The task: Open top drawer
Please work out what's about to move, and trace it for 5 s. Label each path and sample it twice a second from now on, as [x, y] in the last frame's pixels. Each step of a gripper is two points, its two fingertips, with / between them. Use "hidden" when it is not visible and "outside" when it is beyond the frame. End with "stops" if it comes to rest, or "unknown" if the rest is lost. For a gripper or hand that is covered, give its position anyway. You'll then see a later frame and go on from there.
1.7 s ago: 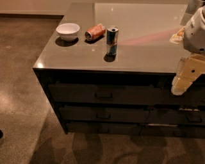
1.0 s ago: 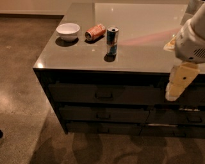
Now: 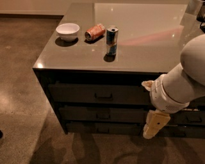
robot gripper with yellow fingers: [142, 84]/[146, 137] [136, 89]/[141, 140] [129, 90]/[131, 136] [122, 88]/[120, 127] [118, 80]/[115, 115] [117, 82]/[114, 108] [116, 83]/[114, 101] [116, 87]/[115, 106] [119, 84]/[117, 111] [121, 82]/[118, 111] [121, 85]/[119, 108]

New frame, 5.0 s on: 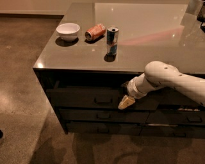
dark gray drawer with metal handle: [104, 93] [104, 97] [104, 102] [104, 97] [104, 96] [104, 98] [104, 102] [104, 105] [104, 103] stops
robot gripper with yellow fingers: [121, 85]/[119, 108] [123, 94]/[122, 111] [125, 104]/[125, 114] [126, 94]/[125, 108] [129, 88]/[127, 117] [128, 94]/[127, 112] [127, 99]/[128, 115] [127, 99]/[129, 119] [129, 92]/[132, 123] [128, 90]/[132, 122] [129, 87]/[133, 115]

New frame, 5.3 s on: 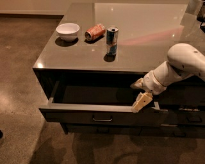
dark gray drawer with metal handle: [104, 103] [104, 103] [104, 103] [104, 103] [104, 103] [104, 104] [103, 106] [103, 108] stops
robot gripper with yellow fingers: [131, 86]/[134, 111] [135, 95]/[135, 107] [135, 101]/[135, 103] [132, 98]/[132, 101] [127, 98]/[127, 100] [126, 101]/[126, 104] [130, 104]/[130, 107] [131, 107]/[132, 109] [126, 103]/[126, 106] [116, 104]/[116, 107] [111, 110]/[112, 112]

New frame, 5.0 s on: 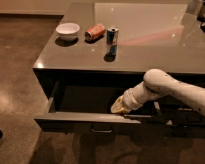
dark gray drawer with metal handle: [103, 109] [103, 111] [103, 113] [103, 113] stops
robot gripper with yellow fingers: [111, 110]/[112, 112] [113, 115]/[114, 118] [117, 118]/[118, 121] [123, 119]/[124, 122] [128, 121]/[128, 124] [126, 116]/[127, 120] [121, 117]/[122, 120] [114, 122]/[115, 125] [114, 121]/[115, 125] [117, 118]/[118, 121] [115, 117]/[116, 120]

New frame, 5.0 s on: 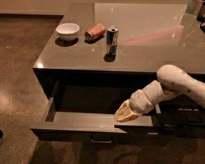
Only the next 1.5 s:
dark gray drawer with metal handle: [103, 115] [103, 115] [103, 117] [103, 120]
robot gripper with yellow fingers: [115, 117]/[116, 120] [111, 119]/[113, 122] [112, 124]/[113, 127] [114, 130]/[115, 133]

